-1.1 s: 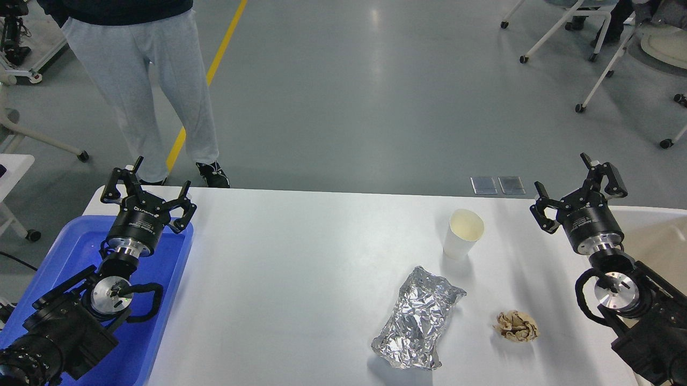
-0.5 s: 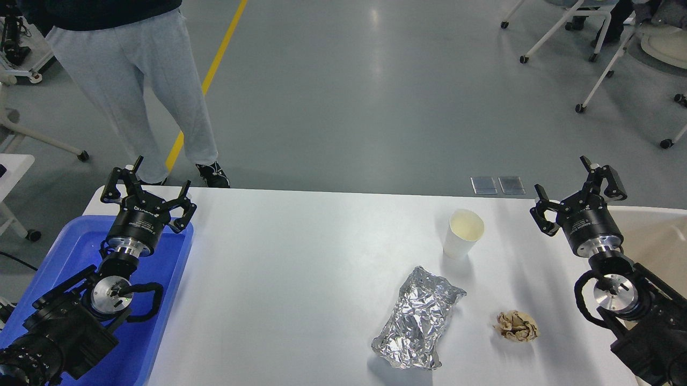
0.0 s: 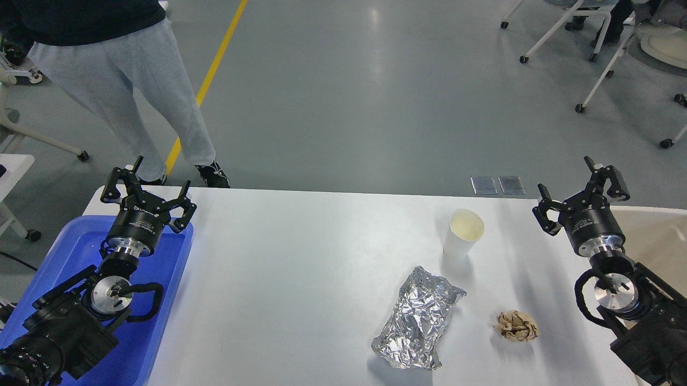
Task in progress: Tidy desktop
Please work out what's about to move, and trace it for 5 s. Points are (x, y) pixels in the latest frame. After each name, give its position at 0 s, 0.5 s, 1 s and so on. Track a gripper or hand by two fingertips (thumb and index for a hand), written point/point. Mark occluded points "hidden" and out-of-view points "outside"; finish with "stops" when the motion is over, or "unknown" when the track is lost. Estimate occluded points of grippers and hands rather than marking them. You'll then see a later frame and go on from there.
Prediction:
white paper cup: (463, 234) (463, 234) (463, 234) (463, 234) (463, 234) (462, 234) (462, 234) (462, 234) (463, 219) (464, 197) (493, 171)
robot's right gripper: (594, 159)/(550, 183) (597, 161)/(554, 184) (576, 142)/(546, 176) (501, 139)/(515, 167) (465, 188)/(499, 190) (460, 208)/(495, 204) (452, 217)/(486, 212) (466, 218)/(466, 218) (461, 211)/(461, 211) (462, 182)/(462, 182) (504, 132)/(504, 132)

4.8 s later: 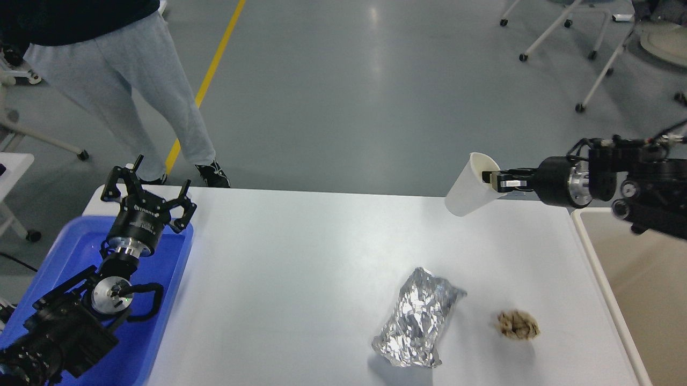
white paper cup: (474, 186) (527, 143) (644, 195) hidden (683, 279) (683, 285) hidden hidden hidden hidden hidden
bystander's hand: outside outside (161, 29)/(167, 35) (139, 28)/(144, 35) outside outside outside outside outside outside outside
robot's right gripper: (490, 150)/(490, 150) (545, 123)/(545, 123) (686, 175)/(686, 175) outside outside outside outside outside outside (662, 182)/(617, 210) (599, 162)/(556, 188)

